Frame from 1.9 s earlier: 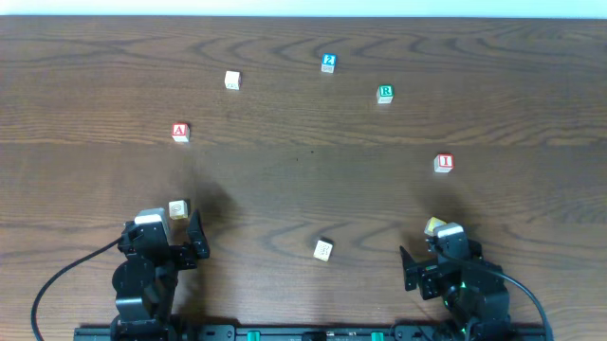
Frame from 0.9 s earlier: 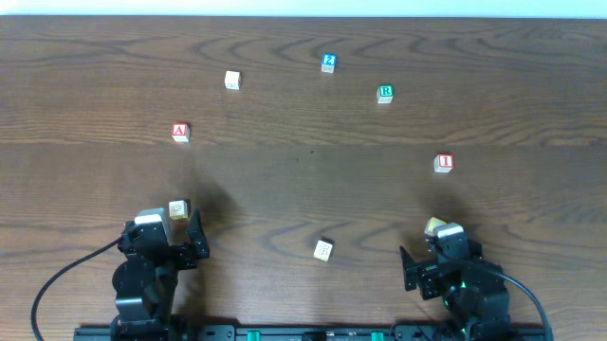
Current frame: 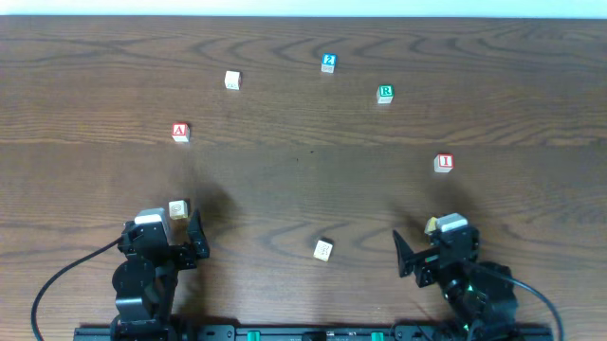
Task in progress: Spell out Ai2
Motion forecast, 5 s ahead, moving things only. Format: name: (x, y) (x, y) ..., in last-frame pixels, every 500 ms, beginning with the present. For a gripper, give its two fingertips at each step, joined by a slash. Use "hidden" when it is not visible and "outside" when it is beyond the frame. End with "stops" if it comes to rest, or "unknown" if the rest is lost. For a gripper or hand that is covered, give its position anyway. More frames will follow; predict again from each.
red letter I block: (444, 163) (444, 163) (444, 163) (444, 163) (444, 163) (444, 163) (444, 163) (443, 164) (418, 132) hidden (314, 137)
right gripper: (395, 230)/(432, 226) (417, 200)/(454, 202) (452, 166)/(482, 177) (450, 145)/(481, 157) (435, 148)/(469, 156) (431, 158)/(462, 162) (432, 161)/(457, 164) (435, 162)/(453, 163) (413, 129)/(428, 131) (317, 123)/(333, 121) (305, 137)/(321, 135)

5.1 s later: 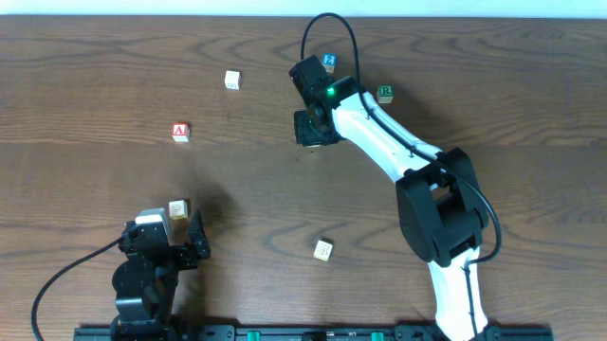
red letter I block: (314, 137) (314, 141) (315, 148) stops
right gripper: (305, 139)/(322, 137) (306, 142)/(322, 141) (306, 148)/(322, 147) (304, 150)/(321, 149) (297, 131)/(318, 128) (290, 113)/(316, 108) (283, 95)/(313, 87) (296, 80)/(327, 75) (309, 65)/(340, 63) (312, 71)/(340, 69) (320, 71)/(336, 69)

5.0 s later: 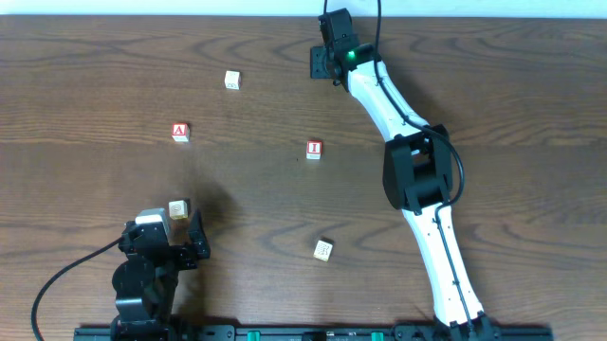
right gripper: (320, 71)/(336, 69) (320, 72)/(336, 70) (322, 76)/(338, 74) (336, 63)/(355, 61) (316, 155)/(332, 153) (322, 158)/(338, 156) (323, 150)/(339, 148) (326, 151)/(342, 149) stops

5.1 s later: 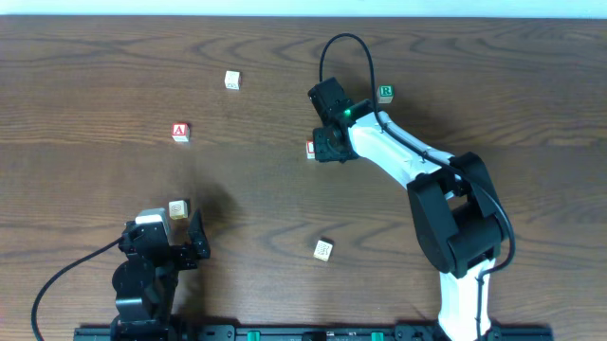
left gripper: (197, 210)/(159, 210) (197, 210)/(159, 210) (197, 210)/(159, 210) (197, 210)/(159, 210) (202, 210)/(164, 212) (216, 208)/(179, 216) (212, 194)/(177, 199) (199, 150)/(163, 152) (193, 122)/(159, 123) (201, 130)/(165, 130) (198, 134)/(168, 134)
right gripper: (324, 155)/(340, 153) (320, 144)/(346, 143) (334, 137)/(365, 134) (362, 173)/(393, 167) (389, 253)/(416, 245) (385, 260)/(410, 253) (367, 263)/(402, 259) (365, 241)/(400, 243) (371, 221)/(406, 224) (382, 209)/(416, 211) (382, 208)/(416, 210)

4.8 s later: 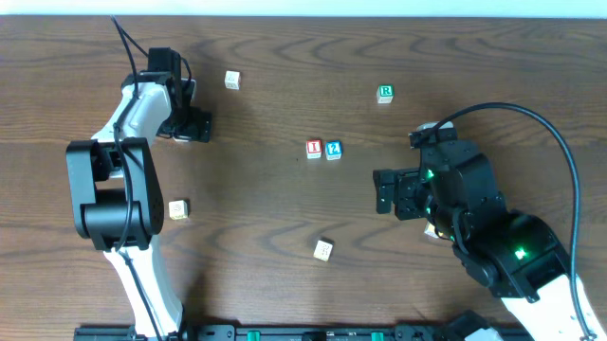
red letter A block: (180, 133) (180, 133) (182, 134) (235, 138) (267, 141) hidden hidden hidden (295, 148) stops
left gripper: (203, 134)/(166, 134) (189, 134)/(173, 134) (190, 135)/(175, 134) (242, 140)/(227, 139) (279, 144)/(263, 142) (290, 147)/(275, 145) (301, 150)/(286, 147) (306, 150)/(286, 146) (308, 137)/(284, 133) (301, 123)/(281, 119) (278, 131)/(270, 132)
right gripper: (382, 208)/(416, 210) (382, 208)/(416, 210) (382, 208)/(416, 210) (386, 202)/(419, 205) (389, 198)/(420, 202) (388, 198)/(420, 202) (388, 198)/(420, 202) (387, 199)/(420, 202) (388, 194)/(415, 196) (383, 178)/(398, 178) (365, 160)/(369, 156)

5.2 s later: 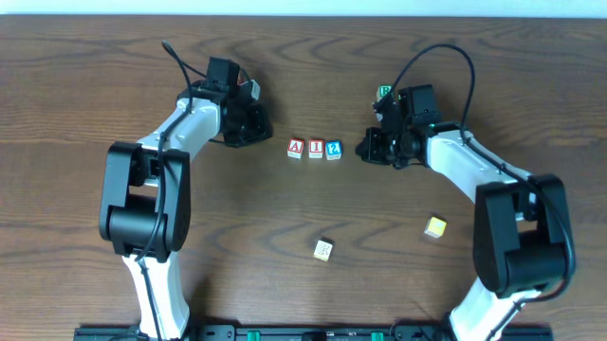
left gripper: (269, 134)/(266, 136) (280, 140)/(277, 142) (286, 143)/(283, 145) (289, 145)/(286, 148) (291, 146)/(289, 149) (293, 145)/(290, 148) (273, 141)/(270, 144) (239, 135)/(235, 138) (228, 206)/(197, 206) (229, 221)/(180, 222) (218, 221)/(173, 221)
right gripper: (358, 152)/(358, 148) (350, 153)/(350, 149) (346, 153)/(346, 149) (343, 153)/(343, 149) (340, 152)/(340, 149) (338, 152)/(338, 148) (359, 151)/(359, 147) (394, 151)/(394, 146) (437, 253)/(466, 245) (432, 292)/(489, 279) (431, 297)/(487, 287)

